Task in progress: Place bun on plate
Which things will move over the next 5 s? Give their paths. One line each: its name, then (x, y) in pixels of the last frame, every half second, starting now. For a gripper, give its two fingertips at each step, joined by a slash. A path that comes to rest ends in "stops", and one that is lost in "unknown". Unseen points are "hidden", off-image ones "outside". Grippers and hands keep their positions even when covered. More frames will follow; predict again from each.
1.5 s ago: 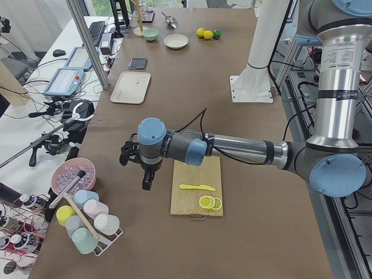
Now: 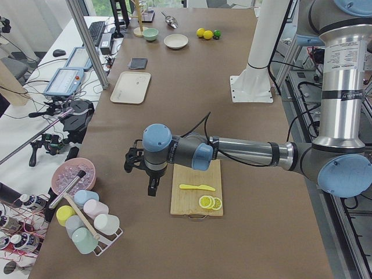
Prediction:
cream round plate: (176, 41) (176, 41) (176, 41) (176, 41) (176, 41) (176, 41) (176, 41) (176, 42) (177, 43) (175, 46) (172, 50)
robot's right gripper: (182, 3)/outside (182, 3)/outside (182, 3)/outside (180, 4)/outside (175, 14)/(175, 10) (174, 28)/(174, 24) (175, 36)/(175, 31) (176, 38)/(176, 34) (176, 37)/(176, 36) (175, 35)/(175, 35) (172, 36)/(172, 36)

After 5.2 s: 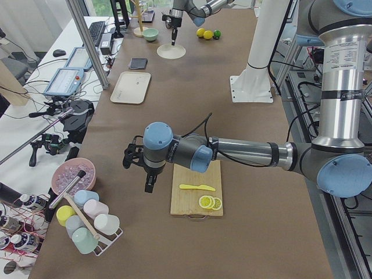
cream round plate: (171, 51) (175, 65) (178, 79) (180, 86) stops
small pale bun: hidden hidden hidden hidden hidden (184, 155) (184, 155) (184, 154) (184, 153) (183, 151) (182, 135)
robot's left gripper: (150, 189)/(155, 169) (151, 190)/(156, 170) (150, 187)/(155, 167) (155, 169)/(158, 150) (175, 158)/(176, 141) (182, 156)/(183, 140) (185, 157)/(188, 143) (183, 160)/(188, 147) (183, 159)/(186, 151) (184, 155)/(185, 152) (173, 140)/(175, 137)
robot's right gripper: (172, 45)/(172, 45) (177, 64)/(177, 64) (180, 73)/(180, 73) (182, 78)/(182, 77) (183, 78)/(183, 78) (181, 78)/(182, 75) (175, 70)/(179, 65) (172, 65)/(176, 61) (171, 61)/(175, 58) (169, 56)/(173, 52) (170, 41)/(173, 35)

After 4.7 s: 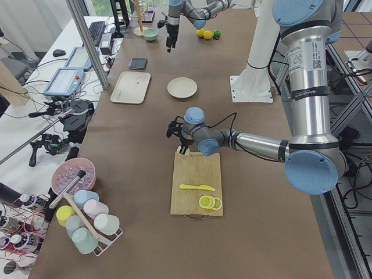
small pale bun: (183, 151) (182, 128) (180, 106) (179, 83) (183, 85) (185, 86) (185, 86) hidden hidden hidden (185, 86)
robot's left gripper: (182, 152)/(184, 149) (168, 130)/(169, 127) (166, 97)/(166, 94) (179, 85)/(179, 82) (183, 86)/(183, 83) (185, 89)/(185, 86) (184, 91)/(185, 87) (179, 89)/(181, 79) (156, 93)/(160, 83) (143, 121)/(146, 109) (137, 146)/(138, 131)
robot's right gripper: (168, 52)/(173, 48) (172, 35)/(174, 29) (178, 20)/(178, 14) (182, 10)/(182, 5) (183, 8)/(183, 3) (184, 8)/(183, 3) (184, 8)/(183, 3) (183, 8)/(183, 3) (183, 8)/(183, 3) stops

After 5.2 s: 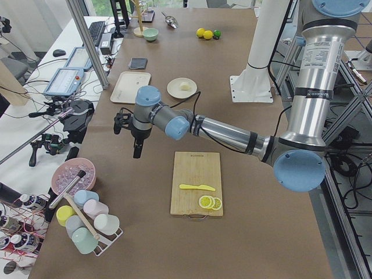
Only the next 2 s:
robot's left gripper: (136, 159)/(138, 142) (139, 186)/(142, 167) (146, 193)/(148, 172) stops

